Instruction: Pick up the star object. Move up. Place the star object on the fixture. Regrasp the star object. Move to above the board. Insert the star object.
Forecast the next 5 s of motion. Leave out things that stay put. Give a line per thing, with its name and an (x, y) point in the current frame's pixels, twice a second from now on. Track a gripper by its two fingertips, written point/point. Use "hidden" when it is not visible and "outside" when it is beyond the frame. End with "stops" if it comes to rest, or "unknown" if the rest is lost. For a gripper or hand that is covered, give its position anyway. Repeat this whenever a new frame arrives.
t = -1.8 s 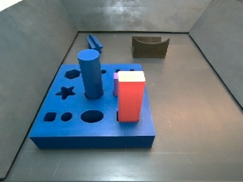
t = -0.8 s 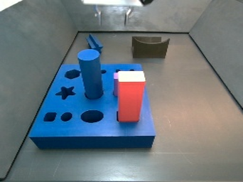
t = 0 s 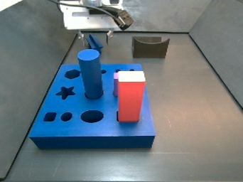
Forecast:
blue star peg: (94, 44) (95, 43) (96, 43) (96, 42) (95, 38) (94, 28) (93, 17) (92, 9) hidden hidden hidden
gripper: (107, 44)/(87, 46) (106, 50)/(86, 52) (102, 49)/(93, 50) (102, 49)/(92, 50) (101, 45)/(92, 46) (101, 36)/(91, 37) (101, 26)/(90, 27) (99, 13)/(88, 14) (100, 1)/(88, 2) outside outside

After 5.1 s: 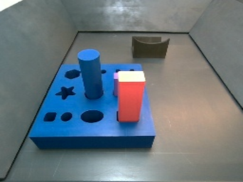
blue star peg: hidden hidden hidden (142, 2) (148, 3) (151, 12) (150, 30) (151, 37) stops
gripper: outside outside (141, 3)/(129, 4) (150, 4)/(138, 5) (157, 4)/(145, 5) (158, 16)/(147, 16) (157, 34)/(147, 34) (157, 43)/(147, 42) (165, 37)/(142, 37) (169, 20)/(144, 21) (174, 5)/(147, 4)

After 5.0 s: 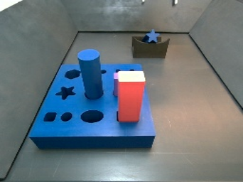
gripper: (174, 5)/(147, 4) (175, 1)/outside (173, 2)/outside (172, 0)/outside outside outside outside (163, 14)/(139, 12) (161, 30)/(138, 30) (160, 40)/(138, 41) (158, 32)/(148, 33)

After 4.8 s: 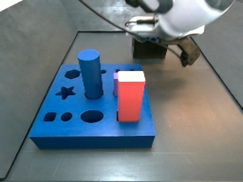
blue star peg: (150, 38) hidden hidden hidden hidden hidden hidden hidden hidden (118, 0) (121, 1)
gripper: (155, 39)/(146, 39) (162, 23)/(151, 23) (168, 3)/(156, 3) outside outside outside outside outside outside outside outside

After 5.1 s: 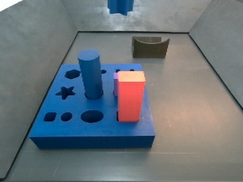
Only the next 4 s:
blue star peg: (120, 1) (114, 2) (86, 11) (58, 25) (44, 43) (52, 63) (60, 72) (59, 76) (61, 81)
gripper: outside outside outside (69, 17)/(46, 14) (46, 40)/(26, 36) (63, 64)/(48, 58) (69, 72)/(55, 65) (68, 74)/(54, 67) (70, 85)/(58, 78)

